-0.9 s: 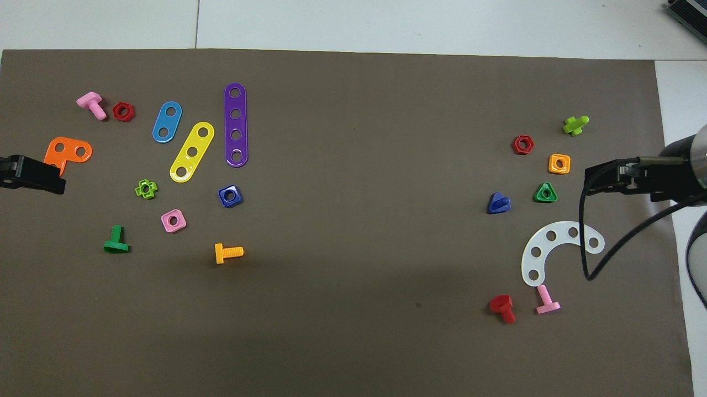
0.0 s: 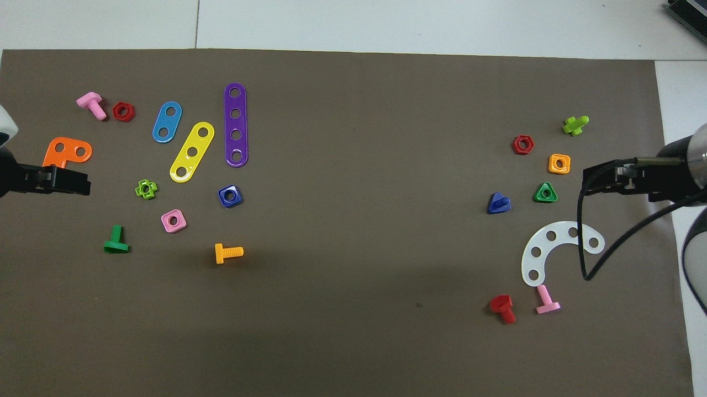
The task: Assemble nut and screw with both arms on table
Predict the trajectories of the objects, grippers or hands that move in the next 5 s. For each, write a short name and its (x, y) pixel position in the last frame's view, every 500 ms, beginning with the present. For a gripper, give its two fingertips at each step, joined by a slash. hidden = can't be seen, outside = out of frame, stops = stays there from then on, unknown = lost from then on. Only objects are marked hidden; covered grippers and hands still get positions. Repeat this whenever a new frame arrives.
blue square nut: (230, 196) (230, 196) (230, 196) (230, 196) (230, 197) (228, 187) (228, 170) (263, 173) (302, 176) (327, 185) (358, 201)
blue triangular-head screw: (499, 203) (499, 203) (499, 203) (499, 203) (498, 203) (482, 200) (427, 202) (378, 214) hidden hidden (376, 218)
robot's left gripper: (82, 186)/(22, 184) (147, 189)/(97, 196) (216, 181)/(176, 191) (240, 181)/(208, 191) (237, 192)/(219, 198) (239, 182)/(220, 187) (240, 164)/(221, 170) (275, 166)/(256, 174) (313, 167)/(295, 177) (329, 171)/(311, 181) (364, 190)/(346, 202)
robot's right gripper: (650, 193)/(588, 188) (612, 186)/(558, 181) (578, 190)/(532, 190) (531, 181)/(495, 186) (511, 193)/(487, 197) (503, 189)/(495, 191) (434, 195)/(426, 195) (385, 206)/(377, 206) (384, 212)/(376, 213) (403, 208)/(372, 210) (480, 202)/(433, 199)

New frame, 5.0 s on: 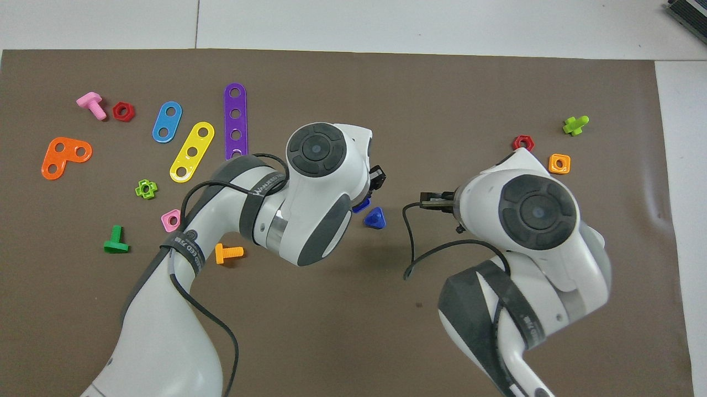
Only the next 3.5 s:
blue square nut: (360, 202) (380, 217) (378, 218) hidden (377, 228) stops
robot's left gripper: (365, 191)/(348, 202) (390, 201)/(373, 213) (386, 203)/(369, 214) (385, 215)/(369, 225) (385, 219)/(367, 231) (374, 186)/(341, 210) (272, 174)/(226, 193) (146, 201)/(91, 207)
robot's right gripper: (483, 203)/(436, 199) (592, 197)/(540, 188) (644, 173)/(586, 162) (644, 179)/(585, 173) (644, 186)/(585, 181) stops

